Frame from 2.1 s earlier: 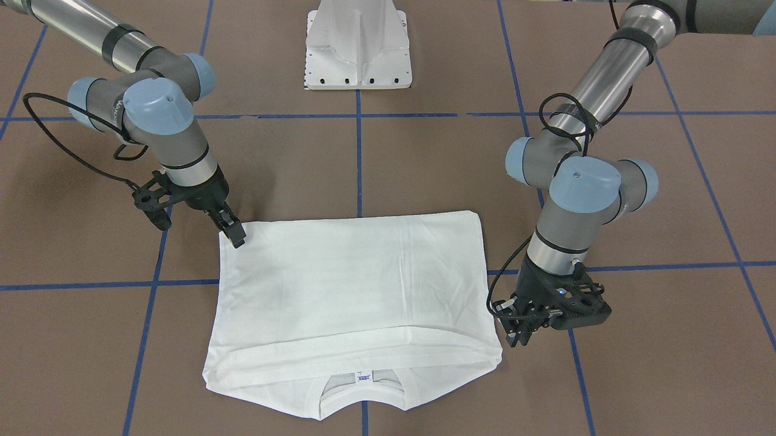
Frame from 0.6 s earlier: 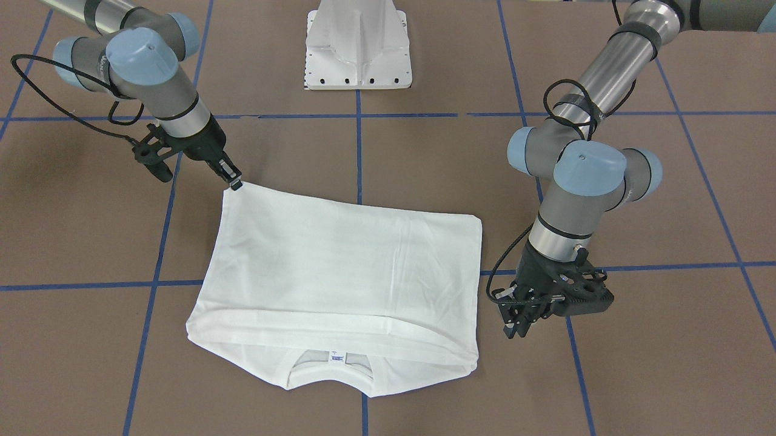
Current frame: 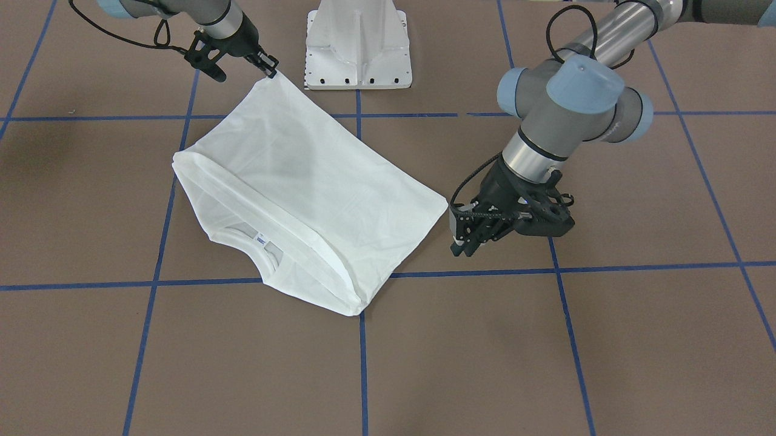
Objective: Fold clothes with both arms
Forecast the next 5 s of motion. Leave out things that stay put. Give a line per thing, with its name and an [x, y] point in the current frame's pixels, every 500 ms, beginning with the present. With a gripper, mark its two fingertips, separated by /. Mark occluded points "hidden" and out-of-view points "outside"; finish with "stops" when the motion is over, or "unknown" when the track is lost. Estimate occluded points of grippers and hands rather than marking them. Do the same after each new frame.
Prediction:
white T-shirt: [304, 197] [303, 183] [303, 180] [303, 180] [303, 181] [328, 200] [348, 220] [364, 240] [381, 259] stops
robot's left gripper: [466, 255]/[455, 255] [445, 189]/[432, 189] [428, 168]/[412, 170] [429, 173]/[412, 177] [432, 185]/[419, 188] [444, 211]/[443, 211] [474, 299]/[474, 299] [479, 350]/[476, 351] [482, 330]/[466, 333] [507, 298]/[493, 299] [517, 285]/[502, 286]
robot's right gripper: [273, 75]/[272, 75] [277, 61]/[262, 51] [251, 112]/[227, 90] [231, 148]/[207, 127] [229, 155]/[205, 133] [227, 156]/[203, 134] [231, 156]/[207, 135] [244, 157]/[219, 137] [287, 145]/[256, 132] [323, 131]/[282, 131] [337, 141]/[298, 150]

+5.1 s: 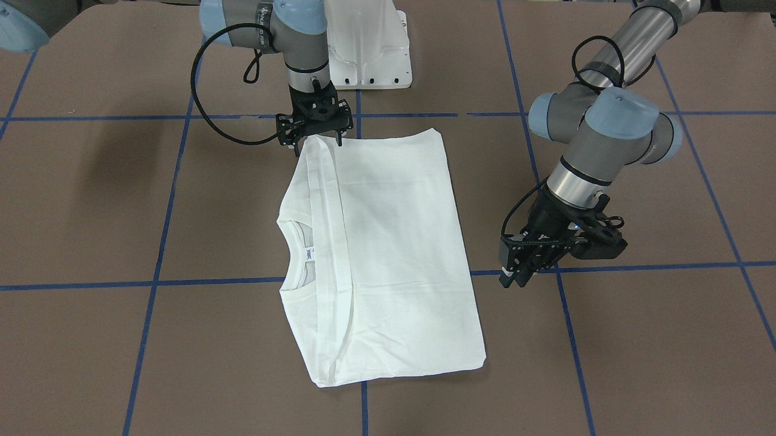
robot's left gripper: [518, 285]/[503, 285] [519, 285]/[504, 285] [519, 284]/[504, 285] [517, 279]/[502, 279] [518, 277]/[503, 278] [520, 277]/[505, 277] [521, 276]/[506, 277] [522, 276]/[507, 277] [522, 276]/[507, 276] [521, 275]/[507, 276] [515, 226]/[502, 227]
robot's right gripper: [337, 145]/[299, 155] [328, 152]/[291, 162] [293, 146]/[254, 155] [304, 138]/[264, 139] [325, 133]/[293, 121] [322, 142]/[300, 124] [319, 147]/[299, 129] [318, 152]/[299, 135] [318, 152]/[303, 139] [313, 147]/[312, 146] [315, 142]/[313, 141]

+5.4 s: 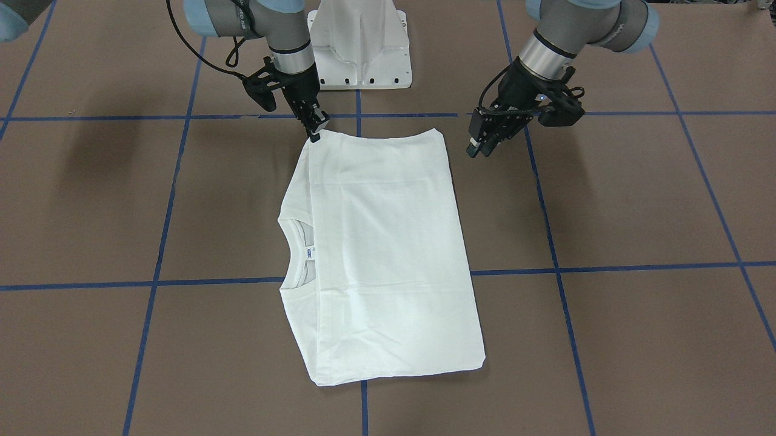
white T-shirt: [382, 258] [382, 258] [382, 258] [382, 258] [382, 258] [378, 247] [371, 224] [368, 208] [367, 213] [370, 233] [373, 242]
robot's left gripper: [481, 155]/[470, 156] [455, 145]/[442, 148] [451, 142]/[434, 147] [444, 134]/[429, 139] [436, 137]/[435, 137] [429, 126]/[428, 126] [412, 94]/[411, 94] [404, 73]/[403, 73] [417, 99]/[416, 99] [428, 157]/[428, 157] [450, 207]/[450, 208]
robot's right gripper: [315, 141]/[314, 140] [315, 141]/[314, 139] [316, 141]/[315, 139] [316, 140]/[315, 139] [316, 140]/[315, 139] [314, 134]/[312, 133] [308, 107]/[307, 106] [296, 92]/[294, 91] [298, 125]/[296, 124] [294, 183]/[293, 182] [308, 241]/[307, 239]

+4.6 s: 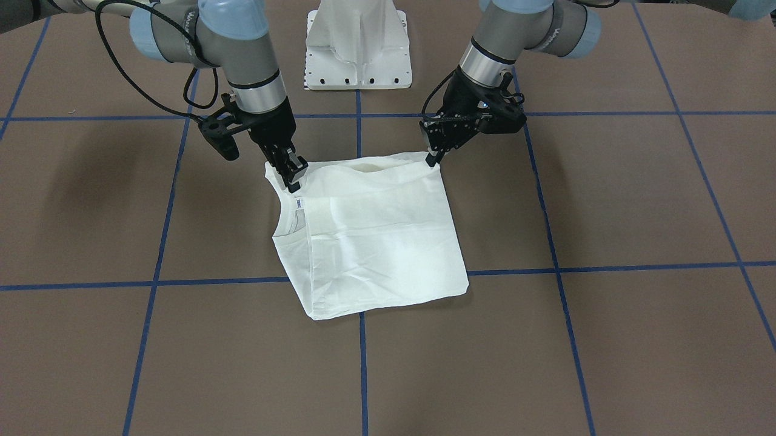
white T-shirt: [370, 235] [373, 243] [375, 256] [377, 268] stops
robot's left gripper: [431, 164]/[430, 164] [452, 212]/[451, 212] [454, 256]/[453, 256] [466, 281]/[463, 282] [505, 307]/[486, 313] [546, 306]/[525, 306] [652, 281]/[627, 274] outside/[748, 236] outside outside outside
robot's right gripper: [295, 190]/[293, 188] [310, 247]/[308, 245] [321, 279]/[320, 277] [319, 294]/[316, 291] [287, 325]/[261, 304] [183, 326]/[144, 305] [10, 289]/outside outside outside outside outside

